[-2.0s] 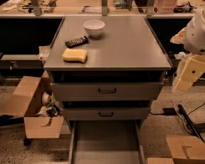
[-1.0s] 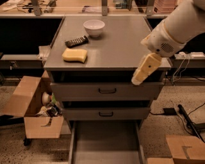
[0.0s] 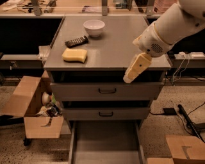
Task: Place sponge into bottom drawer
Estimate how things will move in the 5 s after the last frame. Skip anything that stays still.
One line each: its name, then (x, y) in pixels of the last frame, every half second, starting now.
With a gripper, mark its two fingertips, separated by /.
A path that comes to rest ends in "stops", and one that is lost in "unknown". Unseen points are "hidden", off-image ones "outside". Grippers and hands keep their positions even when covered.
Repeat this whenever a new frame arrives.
yellow sponge: (75, 55) (75, 55) (75, 55) (75, 55) (75, 55) (75, 55) (75, 55) (72, 55) (74, 54) (78, 52) (80, 52)
robot gripper: (127, 81)/(127, 74) (111, 73)/(111, 67) (99, 68)/(100, 62) (92, 64)/(93, 59) (87, 64)/(89, 57) (83, 64)/(85, 57) (80, 64)/(82, 53) (78, 61)/(80, 52) (81, 59)/(83, 50) (86, 58)/(89, 47) (87, 58)/(91, 46)

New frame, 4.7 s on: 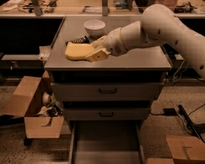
yellow sponge: (80, 52) (82, 56) (88, 71) (93, 85) (98, 100) (108, 110) (115, 117) (120, 130) (122, 137) (122, 142) (122, 146)
robot gripper: (87, 58)/(91, 46) (89, 63)/(93, 51) (95, 76)/(98, 65) (100, 91)/(103, 79) (105, 105)/(107, 94) (115, 116)/(117, 105) (121, 123)/(123, 113) (126, 135)/(128, 126) (127, 142)/(129, 134) (127, 146)/(128, 138) (127, 150)/(128, 143)

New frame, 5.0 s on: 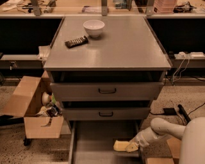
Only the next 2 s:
yellow sponge: (122, 146) (119, 148) (116, 149) (115, 150) (115, 151)
robot gripper: (127, 150)/(128, 143) (123, 151)/(124, 144) (121, 152)/(122, 146) (119, 153)/(120, 147) (118, 155)/(119, 147)

